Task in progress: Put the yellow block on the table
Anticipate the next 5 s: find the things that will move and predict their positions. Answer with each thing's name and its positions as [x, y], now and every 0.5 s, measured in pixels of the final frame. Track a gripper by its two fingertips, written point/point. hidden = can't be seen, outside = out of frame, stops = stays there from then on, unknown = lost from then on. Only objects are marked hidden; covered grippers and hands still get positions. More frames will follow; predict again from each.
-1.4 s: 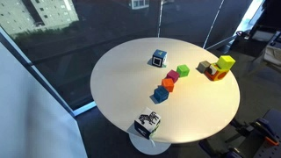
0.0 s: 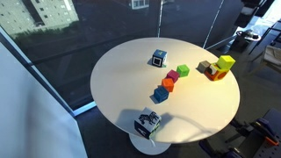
gripper: [259, 17]/[241, 28] [257, 17]/[236, 24] [250, 30]/[229, 33] [247, 38]/[227, 40] [244, 43]/[225, 43] [244, 43]/[225, 44] [243, 47]/[225, 48] [240, 51]/[222, 51] [237, 56]/[220, 57] [237, 59]/[220, 59] [234, 61]/[222, 62]

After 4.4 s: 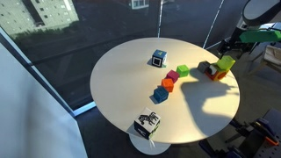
yellow block: [226, 62] [226, 62] [226, 62] [220, 62] [214, 69] [209, 75] [205, 79] stops
gripper: [237, 58]/[220, 59] [236, 61]/[221, 61] [232, 61]/[222, 61] [226, 61]/[217, 61] [220, 67]/[211, 68] [215, 73]/[206, 75] [211, 74]/[202, 77] [215, 72]/[200, 77] [222, 70]/[206, 75] [239, 70]/[221, 76] [258, 65]/[241, 74]

